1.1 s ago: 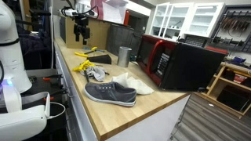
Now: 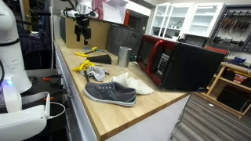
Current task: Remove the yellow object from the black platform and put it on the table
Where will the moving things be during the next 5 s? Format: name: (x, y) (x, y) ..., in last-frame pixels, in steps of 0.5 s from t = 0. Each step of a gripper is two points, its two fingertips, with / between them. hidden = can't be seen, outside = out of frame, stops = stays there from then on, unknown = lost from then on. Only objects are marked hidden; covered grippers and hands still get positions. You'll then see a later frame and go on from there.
yellow T-handle hex key: (94, 51) (94, 51) (94, 51) (94, 51) (94, 50) (94, 48) (95, 43) (96, 40) (95, 45) (93, 51) (93, 59)
gripper: (86, 45)/(79, 41) (92, 44)/(84, 41) (99, 48)/(90, 46) (98, 52)/(89, 49) (95, 51)/(91, 50) (96, 48)/(94, 47) (97, 43)/(95, 43) (98, 38)/(96, 38) (97, 43)/(96, 44) (95, 51)/(93, 52) (95, 55)/(94, 56)

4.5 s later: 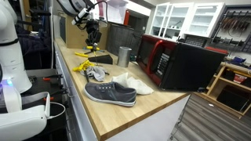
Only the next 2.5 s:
yellow T-handle hex key: (93, 51) (93, 59) (93, 66) stops
gripper: (95, 50)/(93, 51) (95, 55)/(94, 56) (95, 55)/(91, 56) (96, 44)/(90, 43) (101, 37)/(95, 33) (104, 34)/(98, 30)

